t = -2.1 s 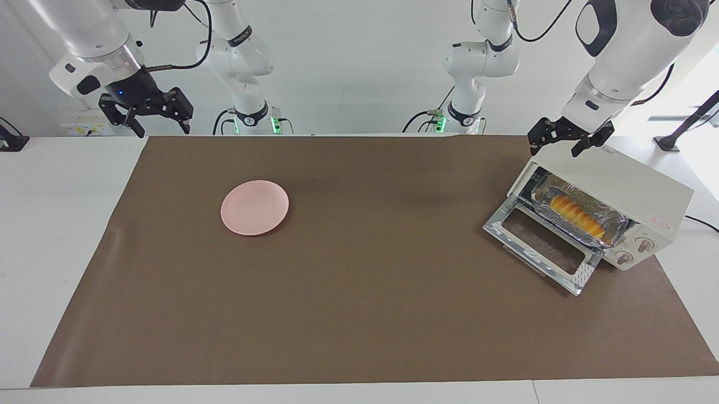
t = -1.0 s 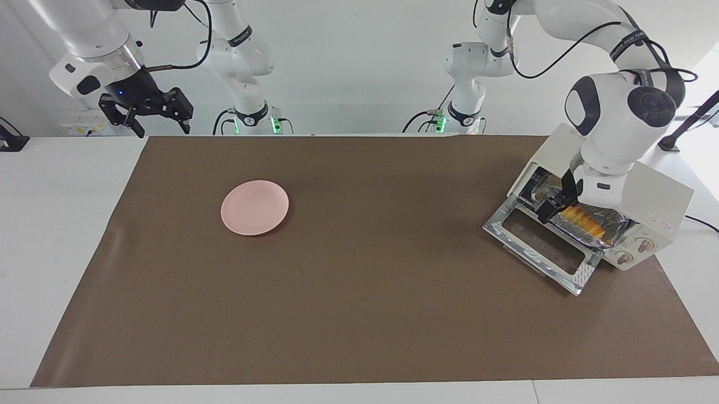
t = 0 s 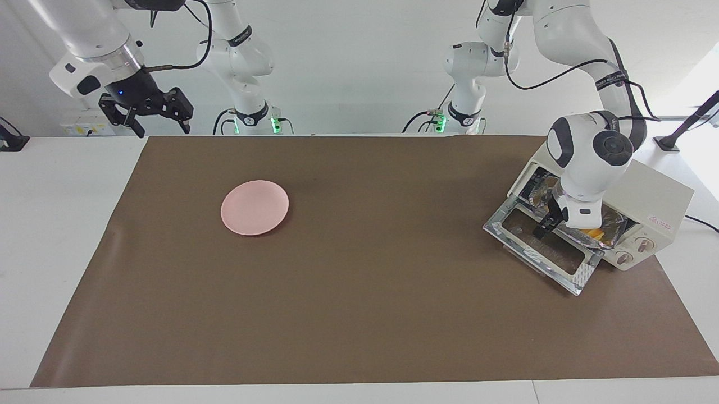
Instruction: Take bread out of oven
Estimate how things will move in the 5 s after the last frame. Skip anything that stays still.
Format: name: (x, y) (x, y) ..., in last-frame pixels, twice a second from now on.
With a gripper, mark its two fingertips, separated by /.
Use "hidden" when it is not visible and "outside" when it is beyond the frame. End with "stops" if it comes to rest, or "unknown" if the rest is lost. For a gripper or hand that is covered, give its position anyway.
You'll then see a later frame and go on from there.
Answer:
foil tray: (576, 213) (573, 221) (531, 230) (403, 221) (386, 230) stops
yellow ridged bread: (576, 217) (572, 225) (528, 233) (397, 227) (383, 236) stops
robot's left gripper: (541, 238)/(558, 221) (548, 230)/(548, 229) (439, 227)/(440, 227) (373, 217)/(374, 217) (366, 225)/(376, 224) (472, 204)/(504, 195) (506, 157)/(541, 153) (514, 153)/(549, 150) (517, 153)/(552, 150) (521, 151)/(557, 148) (523, 151)/(558, 148)
robot's right gripper: (144, 134)/(186, 131) (144, 134)/(186, 131) (143, 132)/(186, 128) (143, 132)/(185, 128) (143, 132)/(186, 128) (176, 145)/(219, 141) (274, 190)/(312, 190) (328, 215)/(362, 218) (344, 242)/(375, 245) (346, 249)/(375, 251) (359, 252)/(364, 253)

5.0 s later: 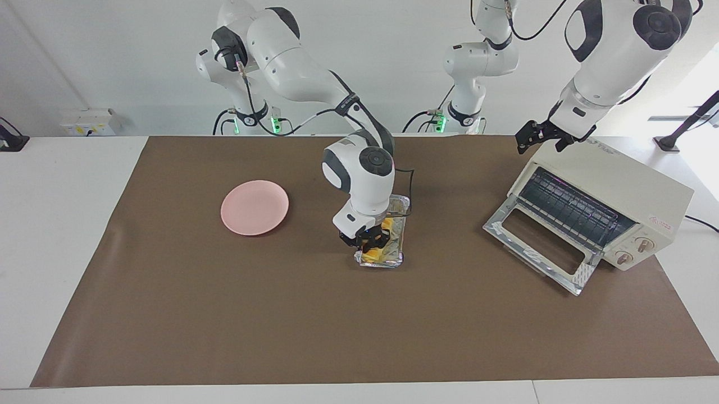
foil tray: (382, 232) (380, 234) (340, 247) (268, 273) (235, 288) (233, 291) (235, 291) stops
yellow ridged bread: (379, 238) (374, 240) (334, 253) (262, 280) (232, 296) (233, 299) (233, 300) (235, 299) (237, 295) (233, 261) (236, 214)
robot's right gripper: (359, 252)/(364, 253) (357, 255)/(359, 255) (315, 271)/(318, 271) (228, 301)/(230, 301) (210, 319)/(213, 318) (200, 304)/(229, 298) (214, 305)/(251, 297) (226, 304)/(249, 298) (235, 301)/(239, 300) (223, 262)/(225, 261) (232, 216)/(234, 215)

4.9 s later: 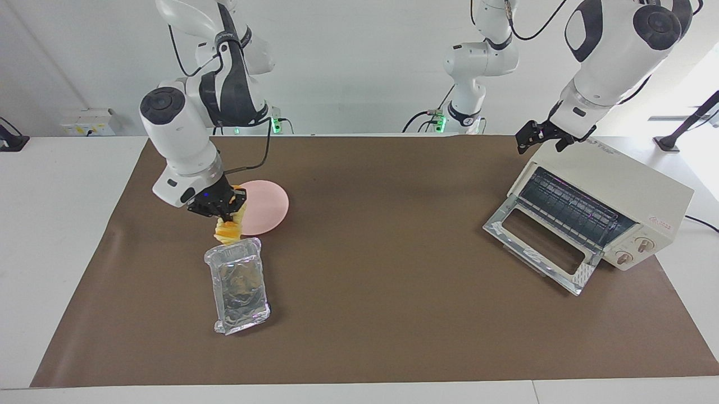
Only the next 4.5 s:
yellow ridged bread: (230, 217) (252, 207) (262, 206) stops
robot's right gripper: (227, 222)/(229, 222) (247, 210)/(249, 209) (263, 209)/(265, 208) (254, 209)/(270, 207) (208, 198)/(244, 194) (163, 153)/(204, 148) (142, 142)/(186, 135) (137, 139)/(181, 133) stops

